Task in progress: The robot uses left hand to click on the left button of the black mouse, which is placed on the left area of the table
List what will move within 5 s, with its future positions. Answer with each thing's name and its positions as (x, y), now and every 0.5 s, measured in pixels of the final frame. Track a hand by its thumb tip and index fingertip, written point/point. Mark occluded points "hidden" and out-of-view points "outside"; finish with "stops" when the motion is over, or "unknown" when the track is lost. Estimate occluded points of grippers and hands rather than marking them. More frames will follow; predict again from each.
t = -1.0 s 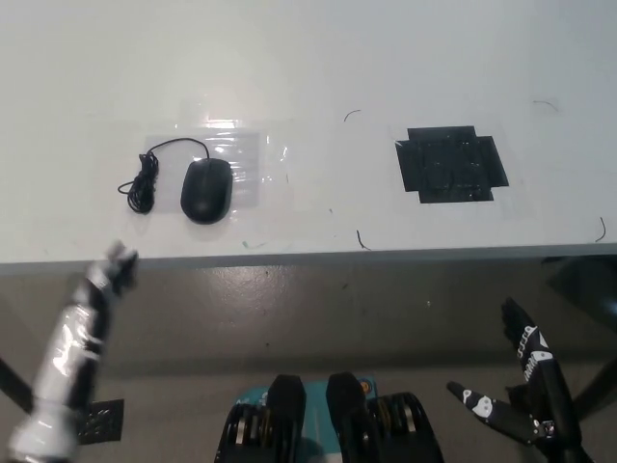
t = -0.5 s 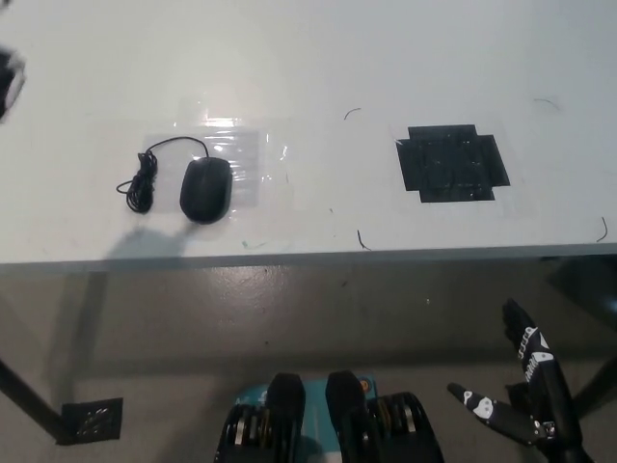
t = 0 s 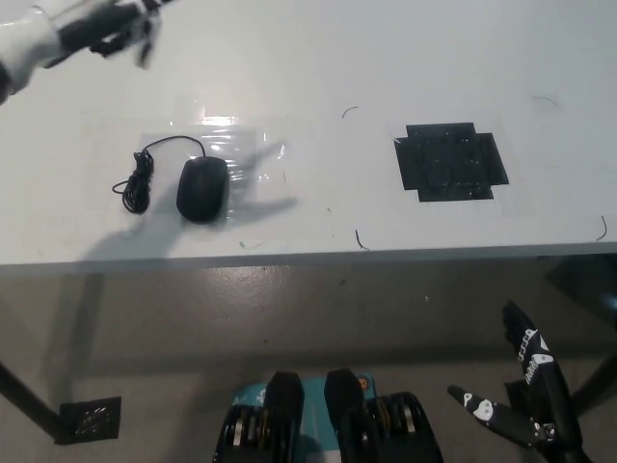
left robot hand: (174, 0)/(145, 64) (208, 32)/(178, 57) (250, 56)/(213, 73) (260, 101)/(218, 114) (249, 120)/(206, 132) (246, 149)/(203, 159) (244, 157)/(202, 168) (244, 157)/(202, 168) (246, 149)/(205, 157) (254, 86)/(221, 99) (259, 74)/(213, 137)
right robot hand: (449, 389)/(509, 302) (448, 390)/(508, 303) (449, 390)/(509, 303) (450, 391)/(509, 303) (450, 390)/(510, 302) (450, 390)/(510, 302) (450, 390)/(510, 302) (449, 390)/(510, 302) (448, 388)/(509, 300) (448, 392)/(509, 302) (450, 403)/(510, 315)

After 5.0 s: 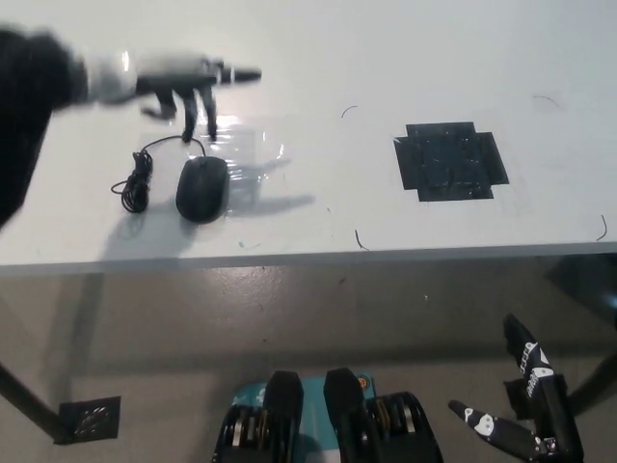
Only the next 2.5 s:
left robot hand: (259, 74)/(213, 137) (241, 415)/(270, 374) (264, 461)/(271, 424) (203, 400)/(202, 365) (189, 387)/(187, 352) (184, 380)/(182, 345)
right robot hand: (450, 403)/(510, 315) (450, 406)/(509, 319) (454, 420)/(512, 333) (451, 416)/(510, 329) (450, 411)/(507, 325) (450, 407)/(506, 322)

